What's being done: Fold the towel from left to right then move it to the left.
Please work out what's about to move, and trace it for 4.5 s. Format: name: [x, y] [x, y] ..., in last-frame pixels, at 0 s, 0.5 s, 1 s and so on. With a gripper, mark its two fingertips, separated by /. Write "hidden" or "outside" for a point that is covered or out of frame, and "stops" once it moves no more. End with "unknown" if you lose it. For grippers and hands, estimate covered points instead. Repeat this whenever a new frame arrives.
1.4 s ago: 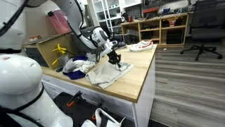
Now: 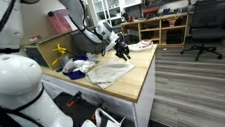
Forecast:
gripper: [130, 59]/[127, 60] [128, 56]/[121, 59] [116, 56]/[109, 58] [108, 54]/[101, 55] [104, 49]/[96, 51] [101, 45]/[93, 48] [99, 42]/[90, 45] [97, 40]/[88, 41] stops

